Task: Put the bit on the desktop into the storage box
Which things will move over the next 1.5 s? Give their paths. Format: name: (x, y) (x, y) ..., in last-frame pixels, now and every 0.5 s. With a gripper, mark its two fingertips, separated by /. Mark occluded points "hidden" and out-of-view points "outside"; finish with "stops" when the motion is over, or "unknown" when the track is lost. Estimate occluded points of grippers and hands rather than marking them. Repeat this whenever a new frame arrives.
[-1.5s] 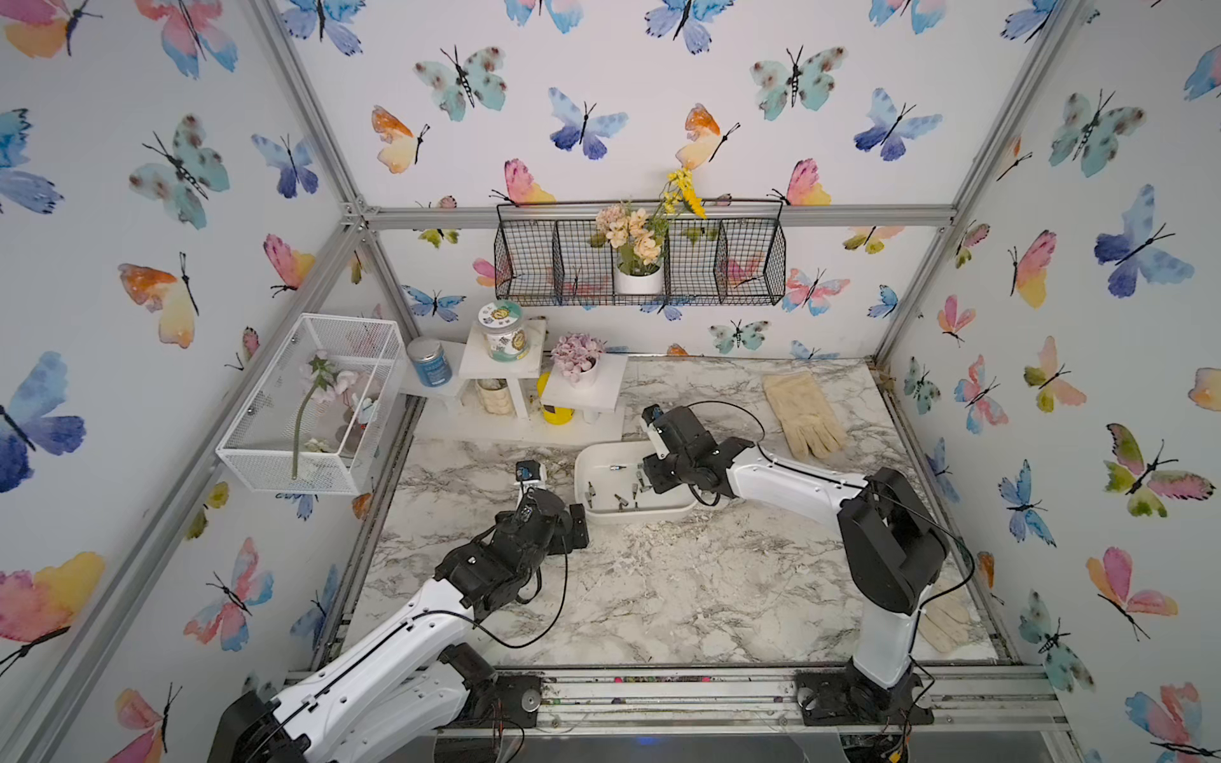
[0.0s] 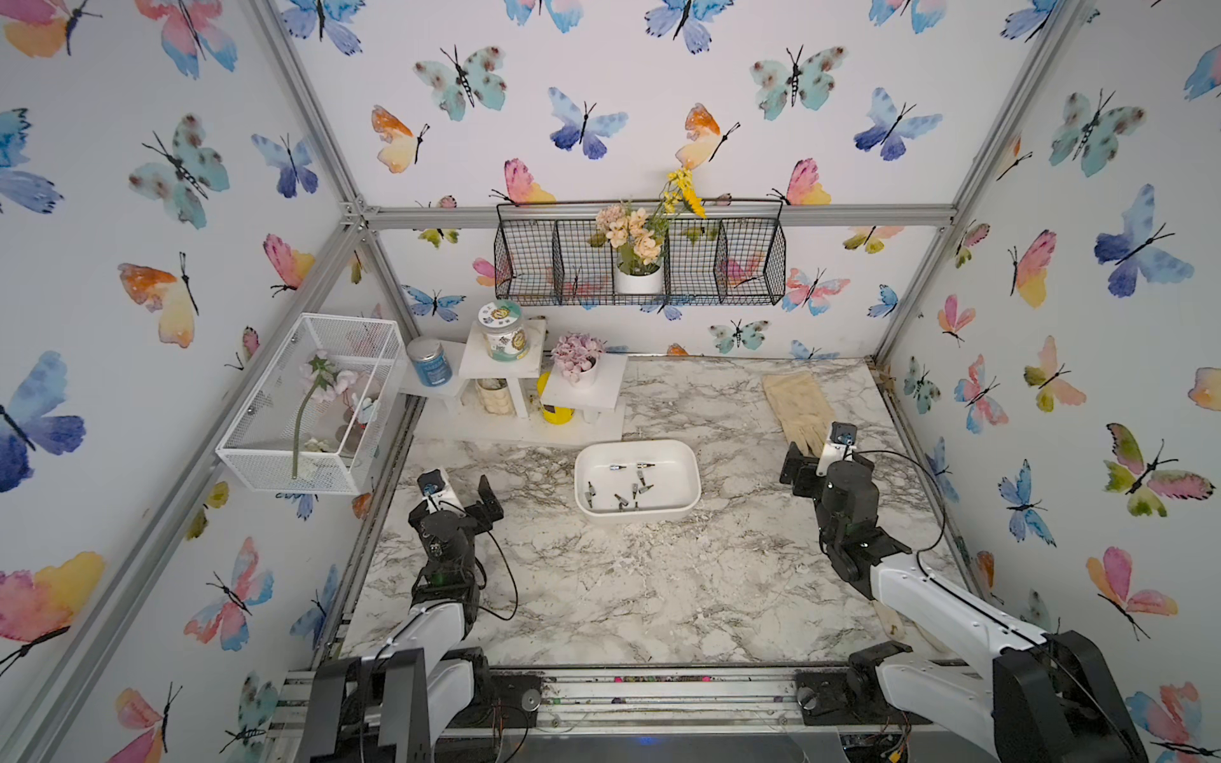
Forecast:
left gripper: (418, 504)/(483, 475) (448, 483)/(515, 467) stops

